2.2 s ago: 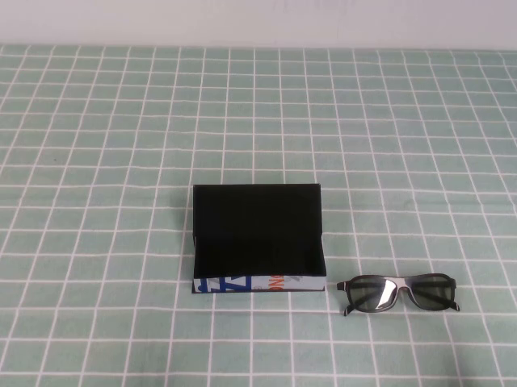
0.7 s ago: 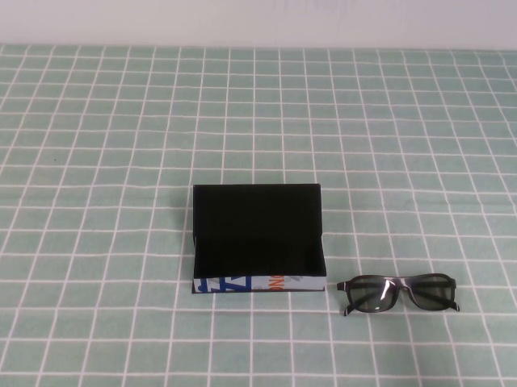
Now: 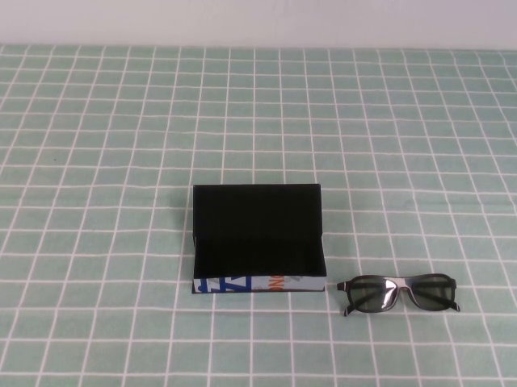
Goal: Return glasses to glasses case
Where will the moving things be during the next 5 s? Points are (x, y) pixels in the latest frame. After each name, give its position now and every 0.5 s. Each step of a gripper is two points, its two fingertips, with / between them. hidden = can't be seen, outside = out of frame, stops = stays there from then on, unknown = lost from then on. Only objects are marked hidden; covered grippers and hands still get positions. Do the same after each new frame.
robot's right gripper: outside outside outside outside (430, 244)/(430, 244) (399, 296)/(401, 264) (403, 294)/(403, 262) (406, 290)/(410, 257) (411, 314)/(412, 274) (401, 308)/(403, 271) (403, 307)/(405, 286)

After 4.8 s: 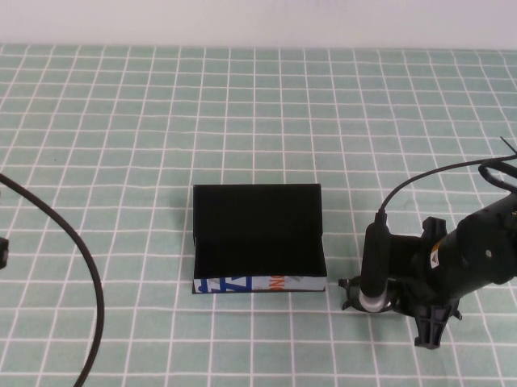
black sunglasses: (400, 295) (402, 291) (402, 288) (402, 289) (407, 284) (412, 278) (373, 257) (303, 236) (281, 249) (272, 253) (259, 260)
robot's right gripper: (403, 308)/(404, 285) (405, 298)/(406, 277) (405, 295)/(407, 276) (401, 296)/(403, 278) (401, 289)/(402, 282) (411, 284)/(411, 283) (372, 258)/(372, 257) (302, 235)/(302, 234) (281, 231)/(281, 230) (273, 240)/(273, 239) (263, 248)/(263, 247)

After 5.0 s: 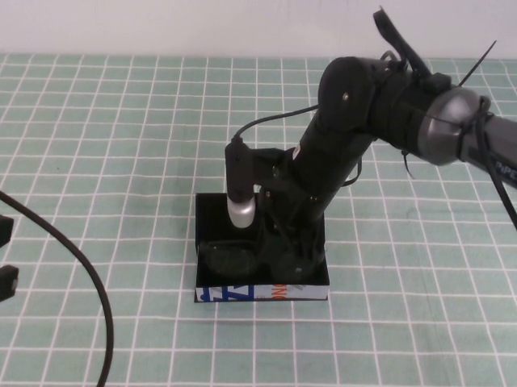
black sunglasses: (259, 260) (259, 264) (260, 267) (261, 266) (261, 266) (261, 266) (261, 266) (261, 266) (259, 271) (260, 269) hidden
black glasses case with printed side: (261, 247) (261, 247) (261, 247) (261, 247) (261, 247) (261, 247) (261, 247) (261, 247) (260, 252) (261, 253) (258, 260)
robot's left gripper: outside outside outside outside (53, 240)/(53, 240) (179, 315)/(179, 315) (235, 322)/(235, 322) (236, 302)/(236, 302) (238, 294)/(238, 294) (240, 292)/(241, 292) (243, 286)/(243, 287)
robot's right gripper: (263, 248)/(263, 247) (260, 251)/(260, 250) (261, 249)/(260, 247) (260, 249)/(260, 242) (279, 153)/(280, 153) (292, 115)/(292, 115) (290, 143)/(290, 143) (277, 176)/(277, 176) (275, 187)/(275, 187) (260, 189)/(260, 189) (234, 220)/(234, 220)

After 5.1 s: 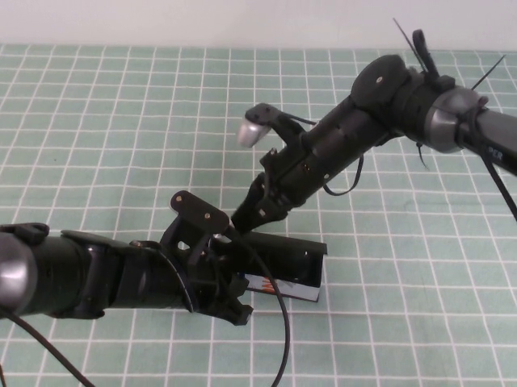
robot's left gripper: (243, 287)/(243, 287) (244, 288)/(244, 288) (235, 234)/(235, 234) (177, 211)/(177, 211) (65, 262)/(65, 262) (70, 254)/(70, 254) (70, 251)/(70, 251) (69, 250)/(69, 250) (69, 249)/(69, 249) (69, 249)/(69, 249) (67, 225)/(67, 225)
robot's right gripper: (237, 227)/(237, 227) (247, 249)/(247, 249) (253, 233)/(253, 233) (324, 70)/(324, 70) outside outside outside stops

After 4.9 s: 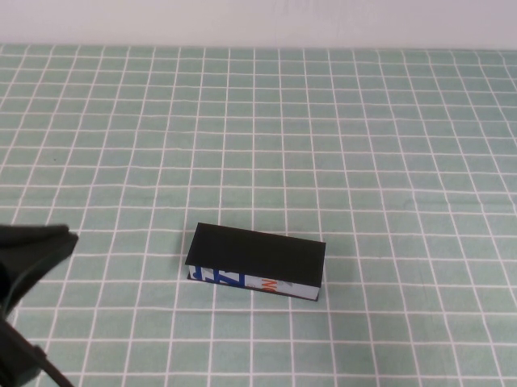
robot's left gripper: (68, 239)/(68, 240) (8, 205)/(9, 205) outside outside outside stops

